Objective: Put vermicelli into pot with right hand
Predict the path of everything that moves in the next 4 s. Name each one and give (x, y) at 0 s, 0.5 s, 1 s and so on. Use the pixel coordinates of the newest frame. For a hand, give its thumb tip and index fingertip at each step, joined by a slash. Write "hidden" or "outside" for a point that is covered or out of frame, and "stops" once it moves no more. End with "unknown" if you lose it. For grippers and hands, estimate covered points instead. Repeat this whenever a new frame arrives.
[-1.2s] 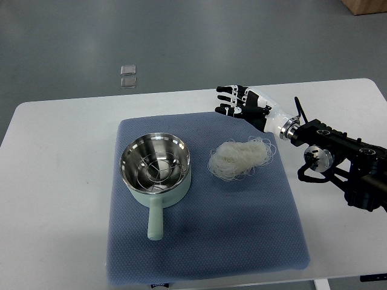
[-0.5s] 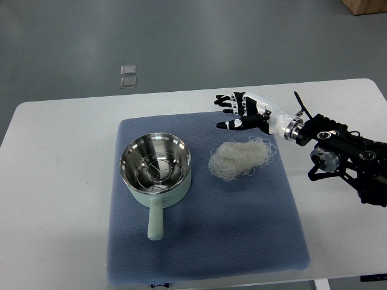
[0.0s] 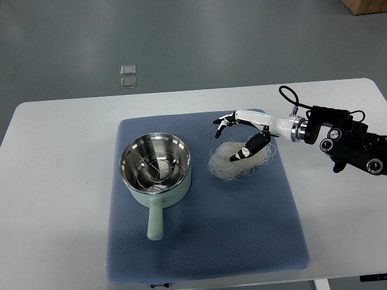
white vermicelli bundle: (241, 158) (242, 159) (242, 159) (241, 140) (218, 93) (187, 99) (161, 148) (152, 164) (151, 166)
right robot hand: (230, 159)/(216, 137) (232, 159)/(219, 143) (234, 159)/(223, 149) (234, 138)/(224, 128) (210, 88)/(197, 76) (177, 93)/(163, 83) (151, 143)/(135, 135) (156, 154)/(132, 141) (183, 116)/(170, 91)

